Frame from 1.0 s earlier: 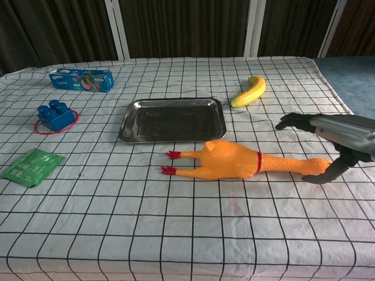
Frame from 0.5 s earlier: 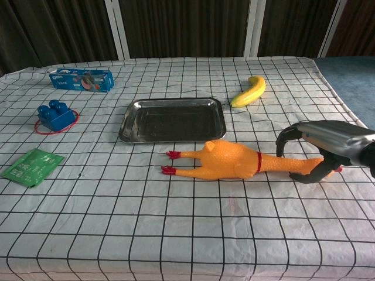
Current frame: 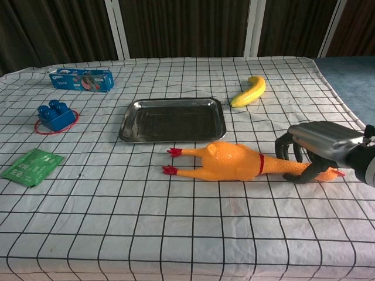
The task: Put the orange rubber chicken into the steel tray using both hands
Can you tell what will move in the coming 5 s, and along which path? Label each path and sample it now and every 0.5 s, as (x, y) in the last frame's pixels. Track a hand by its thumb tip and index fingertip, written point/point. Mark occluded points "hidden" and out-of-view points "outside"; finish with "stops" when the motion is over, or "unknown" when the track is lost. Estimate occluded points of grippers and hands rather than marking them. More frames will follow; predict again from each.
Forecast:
orange rubber chicken: (244, 163) (233, 163) (218, 146) (165, 116) (124, 105) (125, 115) (129, 115) (136, 104) (138, 102) (132, 104) (133, 103)
left robot hand: outside outside outside (0, 135)/(25, 61) (43, 135)/(68, 62) (56, 127)/(72, 101) (66, 122)/(74, 106) (61, 120)/(79, 62) (60, 124)/(83, 59) (80, 125)/(102, 69) (91, 122)/(107, 79)
right robot hand: (283, 176)/(279, 159) (271, 179)/(268, 163) (262, 152)/(260, 136) (214, 121)/(211, 101) (178, 112)/(172, 91) (176, 110)/(172, 92) (178, 107)/(177, 90) (181, 101)/(183, 84) (183, 102)/(184, 85) (177, 104)/(178, 87) (179, 104)/(181, 86)

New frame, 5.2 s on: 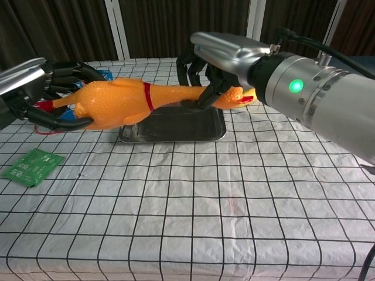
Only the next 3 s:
orange rubber chicken: (134, 102) (140, 101) (171, 90) (181, 97) (188, 104) (196, 108) (196, 108)
left robot hand: (93, 121)/(107, 83) (81, 120)/(96, 78) (43, 114)/(58, 53) (9, 107)/(22, 49) (3, 110)/(13, 52) (6, 111)/(18, 54) outside
right robot hand: (181, 104)/(183, 86) (187, 99)/(190, 83) (209, 93)/(212, 78) (211, 101)/(214, 89) (216, 120)/(204, 84) (220, 120)/(207, 75) (226, 115)/(208, 61)

